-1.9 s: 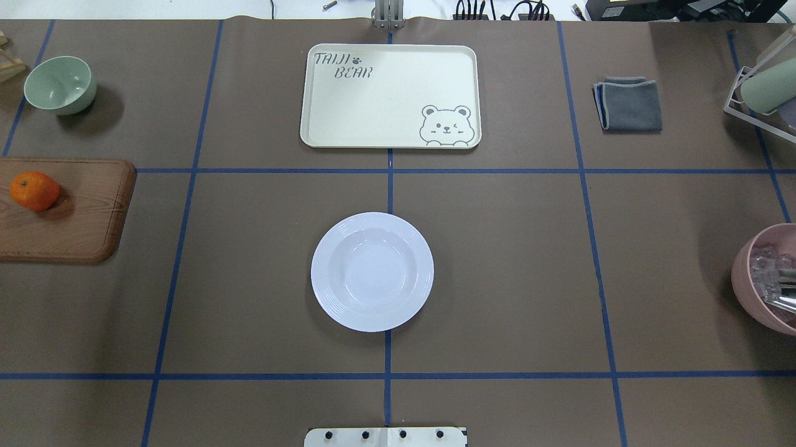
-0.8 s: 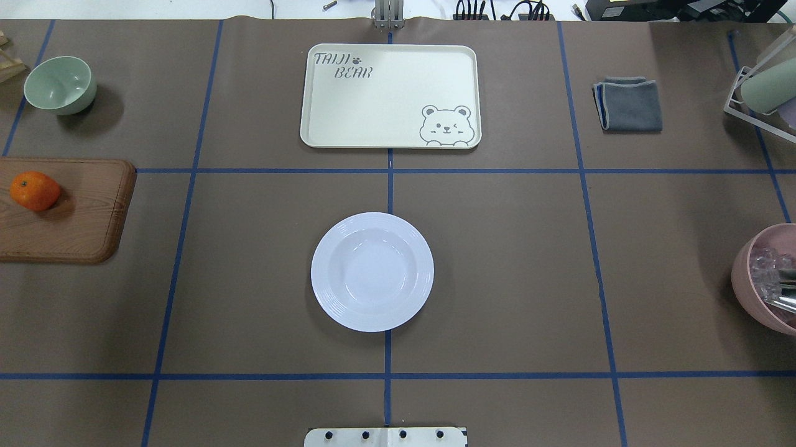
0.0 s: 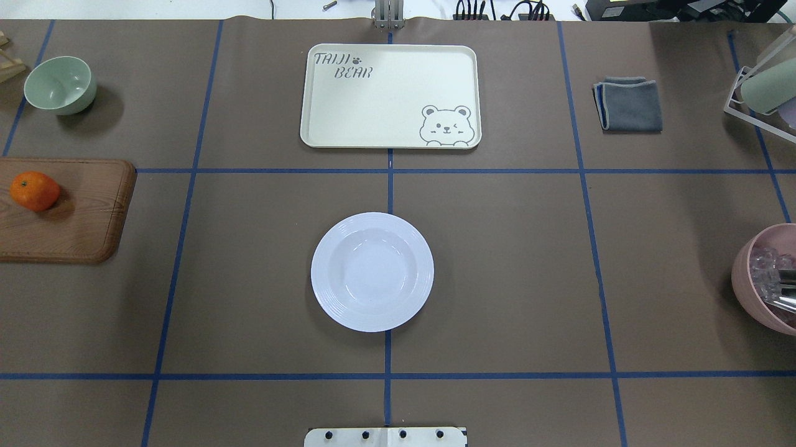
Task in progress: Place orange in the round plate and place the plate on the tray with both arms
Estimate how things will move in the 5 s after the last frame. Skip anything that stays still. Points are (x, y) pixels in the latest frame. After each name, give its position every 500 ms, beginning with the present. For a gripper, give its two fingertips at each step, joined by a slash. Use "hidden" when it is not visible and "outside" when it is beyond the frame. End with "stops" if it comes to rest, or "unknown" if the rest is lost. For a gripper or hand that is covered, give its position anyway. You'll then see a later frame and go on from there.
orange: (35, 190) (35, 190) (35, 190) (35, 190) (35, 190) (35, 190) (35, 190) (47, 181) (71, 152) (153, 149) (254, 165)
robot's left gripper: outside outside outside/(7, 135) outside/(44, 169) (3, 175)/(48, 186) (14, 188)/(58, 199) (20, 192)/(59, 202) (36, 185)/(68, 193) (62, 155)/(93, 164) (126, 138)/(160, 145) (254, 173)/(289, 174)
robot's right gripper: outside outside (707, 122)/(763, 123) (660, 144)/(719, 140) (652, 151)/(710, 146) (651, 152)/(710, 147) (652, 153)/(710, 147) (652, 153)/(711, 147) (646, 155)/(704, 148) (615, 158)/(668, 148) (572, 160)/(621, 153)

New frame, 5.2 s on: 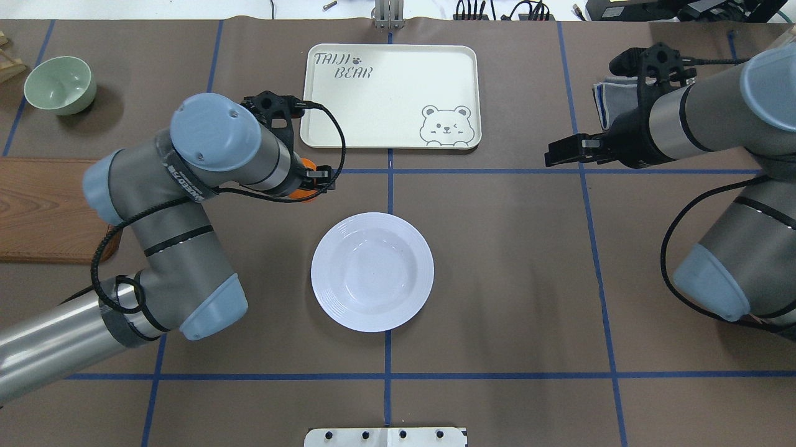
orange: (298, 179) (351, 246) (373, 268) (381, 272) stops
robot's left gripper: (289, 187)/(326, 187) (338, 249)/(375, 249) (357, 278)/(394, 279) (361, 273)/(408, 275) (329, 230)/(379, 236) (190, 149)/(237, 165) outside/(43, 130) outside outside outside outside
robot's right gripper: (547, 161)/(595, 158) (511, 168)/(558, 172) (504, 170)/(551, 175) (504, 172)/(551, 177) (503, 173)/(550, 180) (485, 176)/(529, 195) (462, 189)/(504, 212) (449, 198)/(489, 224) (417, 251)/(452, 281) (396, 284)/(428, 313) (398, 288)/(429, 316)

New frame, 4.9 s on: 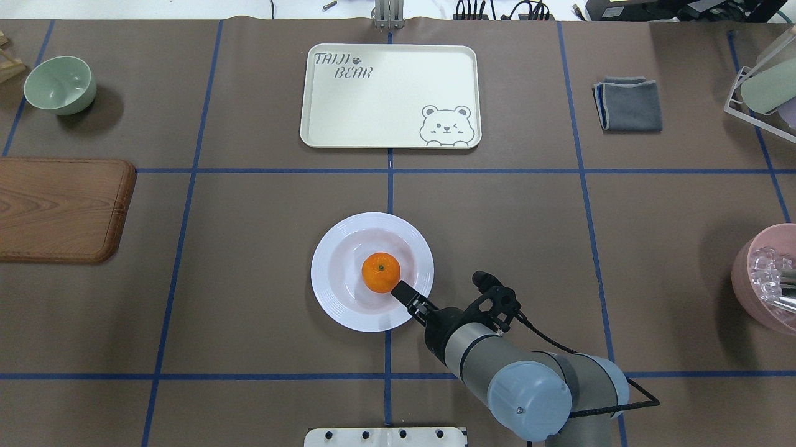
orange: (381, 272) (378, 270) (375, 268) (372, 266) (365, 257) (349, 222) (354, 160) (378, 96) (397, 55) (403, 56) (401, 68)
white round plate: (372, 272) (369, 270) (367, 268) (364, 266) (357, 257) (352, 232) (362, 176) (383, 109) (398, 66) (403, 66) (402, 77)
robot's right gripper: (398, 288)/(430, 317) (395, 286)/(421, 310) (397, 288)/(414, 304) (403, 294)/(409, 299) (395, 283)/(398, 287) (390, 259)/(391, 260) (397, 202)/(397, 203) (417, 131)/(417, 133) (413, 91)/(413, 93) (412, 89)/(412, 92) (391, 89)/(395, 112)

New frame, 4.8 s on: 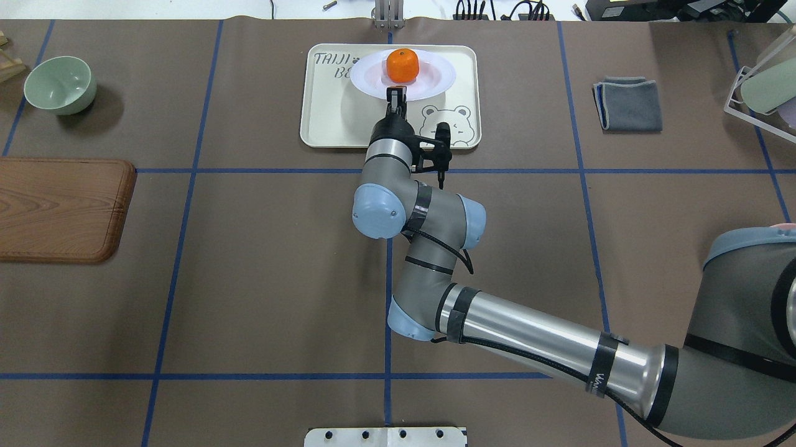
robot's right gripper: (403, 91)/(404, 100) (366, 94)/(383, 133) (372, 104)/(409, 136) (504, 94)/(555, 102) (705, 87)/(761, 72) outside outside outside stops

